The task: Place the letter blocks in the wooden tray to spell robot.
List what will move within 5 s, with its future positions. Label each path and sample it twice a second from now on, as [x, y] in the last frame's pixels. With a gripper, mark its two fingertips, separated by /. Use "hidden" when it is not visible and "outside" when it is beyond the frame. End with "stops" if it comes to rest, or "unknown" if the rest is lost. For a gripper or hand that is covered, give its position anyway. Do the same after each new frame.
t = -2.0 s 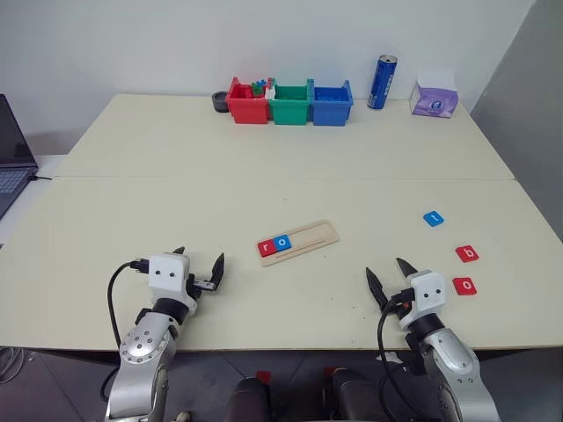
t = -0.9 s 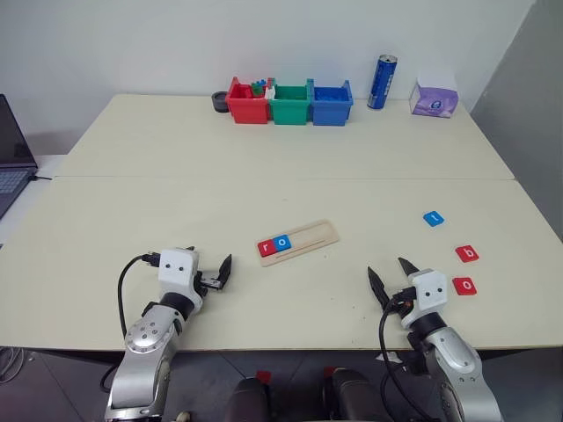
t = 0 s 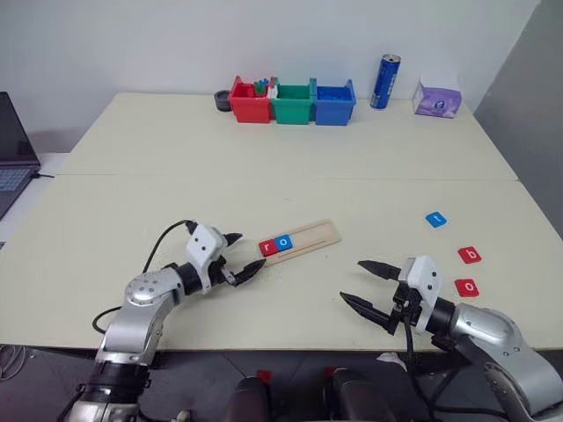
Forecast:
wooden tray: [297, 243] [298, 242] [298, 242] [298, 242] [308, 254] [321, 266] stops
red letter r block: [267, 248] [267, 248] [267, 248] [267, 249] [275, 256] [287, 262] stops
blue letter o block: [282, 243] [282, 243] [282, 243] [282, 243] [291, 253] [304, 262] stops
left gripper: [243, 235]/[267, 259] [263, 235]/[281, 262] [267, 236]/[283, 264] [267, 237]/[280, 263] [277, 244]/[285, 273] [292, 249]/[293, 282] [293, 247]/[294, 282] [292, 239]/[293, 277] [293, 235]/[297, 274] [299, 235]/[308, 276] [305, 237]/[314, 280]
right gripper: [340, 292]/[358, 262] [334, 298]/[351, 266] [332, 298]/[349, 264] [330, 294]/[348, 261] [336, 307]/[352, 271] [344, 325]/[359, 285] [342, 322]/[357, 283] [344, 309]/[360, 272] [380, 291]/[402, 263] [435, 271]/[467, 258] [451, 250]/[483, 244]

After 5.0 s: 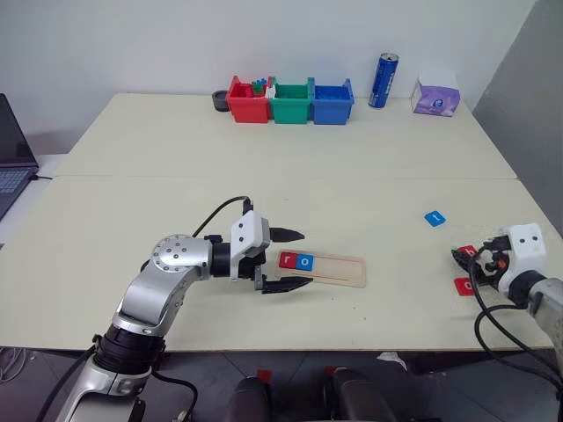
red letter b block: [468, 254] [468, 254] [468, 254] [469, 254] [458, 256] [405, 267] [403, 271] [403, 272] [403, 272] [403, 272] [397, 267]
left gripper: [305, 237]/[314, 280] [305, 238]/[313, 280] [315, 230]/[325, 273] [336, 233]/[344, 277] [338, 236]/[345, 279] [295, 237]/[303, 277] [306, 243]/[311, 286] [308, 247]/[314, 291] [313, 247]/[318, 291] [323, 248]/[328, 293] [314, 244]/[320, 288]
right gripper: [451, 250]/[483, 244] [454, 252]/[485, 249] [449, 251]/[479, 248] [454, 251]/[475, 248] [447, 254]/[463, 250] [393, 266]/[411, 258] [390, 269]/[414, 264] [385, 261]/[419, 251] [393, 268]/[414, 237] [400, 289]/[406, 252] [392, 283]/[396, 252]

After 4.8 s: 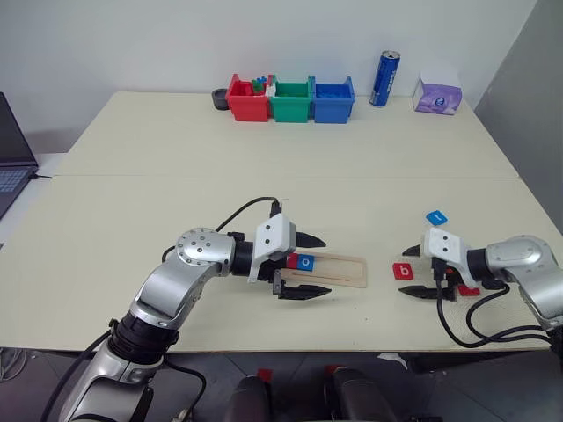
red letter b block: [403, 272] [387, 260] [354, 261] [336, 262] [329, 261] [328, 263] [329, 265] [327, 265] [323, 265] [319, 265] [317, 265]
left gripper: [326, 245]/[332, 290] [296, 243]/[302, 285] [274, 238]/[280, 277] [272, 238]/[277, 278] [272, 240]/[277, 279] [273, 240]/[278, 280] [274, 241]/[279, 280] [274, 241]/[280, 280] [274, 241]/[281, 279] [274, 241]/[281, 280] [281, 242]/[288, 281]
right gripper: [398, 289]/[402, 254] [384, 272]/[388, 248] [353, 270]/[355, 252] [334, 272]/[337, 253] [327, 271]/[329, 252] [322, 276]/[327, 249] [325, 277]/[331, 246] [336, 268]/[339, 256] [334, 266]/[335, 261] [334, 257]/[336, 253] [366, 249]/[374, 239]

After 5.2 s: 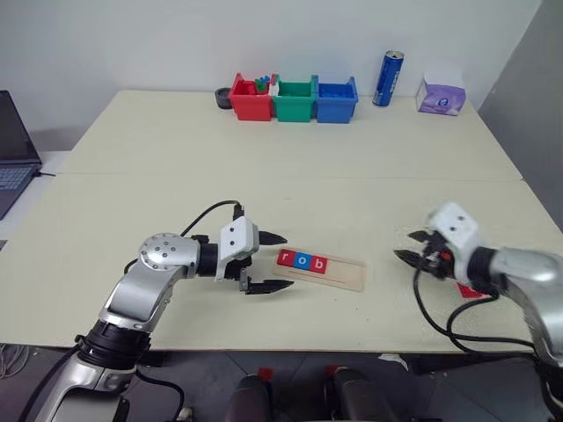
red letter o block: [468, 288] [466, 286] [464, 285] [445, 280] [421, 275] [397, 269] [394, 269] [392, 270] [392, 270] [391, 271] [348, 272]
left gripper: [288, 242]/[294, 282] [313, 248]/[314, 294] [328, 251]/[327, 299] [320, 250]/[320, 296] [310, 249]/[312, 293] [300, 247]/[304, 290] [310, 242]/[314, 285] [321, 237]/[325, 281] [318, 239]/[323, 283] [296, 239]/[303, 280] [281, 241]/[287, 281]
right gripper: [393, 251]/[407, 235] [438, 278]/[470, 274] [446, 282]/[477, 278] [426, 275]/[454, 271] [404, 270]/[429, 267] [383, 266]/[405, 262] [387, 279]/[407, 261] [398, 298]/[408, 261] [390, 289]/[393, 253] [390, 280]/[392, 261] [347, 281]/[351, 262]

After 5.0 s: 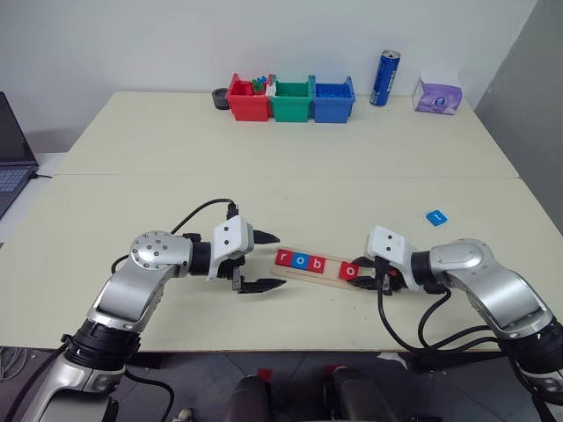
red letter o block: [348, 272] [338, 267] [338, 269] [338, 269] [337, 269] [336, 269] [337, 268] [336, 268] [334, 268] [333, 267] [325, 266]
right gripper: [347, 281]/[351, 262] [335, 277]/[340, 258] [333, 283]/[339, 255] [342, 280]/[347, 256] [343, 283]/[346, 270] [341, 287]/[343, 282] [335, 279]/[336, 275] [335, 275]/[337, 271] [337, 273]/[339, 269] [340, 272]/[341, 267] [333, 269]/[335, 266]

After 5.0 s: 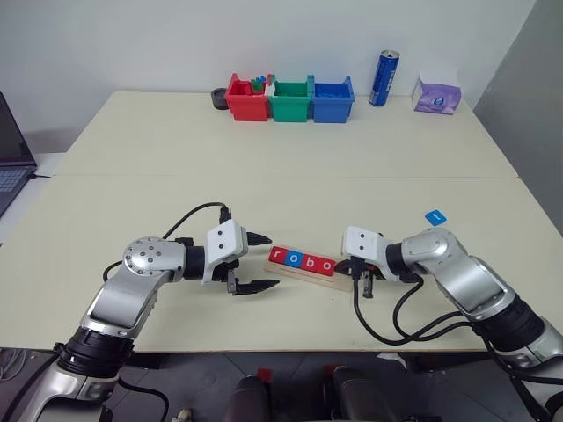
blue letter t block: [435, 217] [435, 217] [435, 217] [435, 217] [435, 217] [435, 217] [436, 218] [432, 227] [392, 261] [388, 267] [391, 268]
left gripper: [273, 242]/[280, 281] [270, 242]/[278, 281] [272, 240]/[279, 280] [272, 240]/[279, 280] [282, 228]/[292, 267] [302, 216]/[316, 254] [304, 218]/[318, 256] [297, 220]/[310, 259] [296, 225]/[304, 266] stops
right gripper: [333, 269]/[335, 266] [338, 301]/[340, 296] [340, 292]/[342, 288] [347, 286]/[348, 281] [403, 238]/[426, 215] [418, 219]/[445, 204] [421, 220]/[446, 209] [421, 229]/[438, 221] [382, 263]/[400, 253] [370, 265]/[400, 258] [356, 254]/[385, 228]

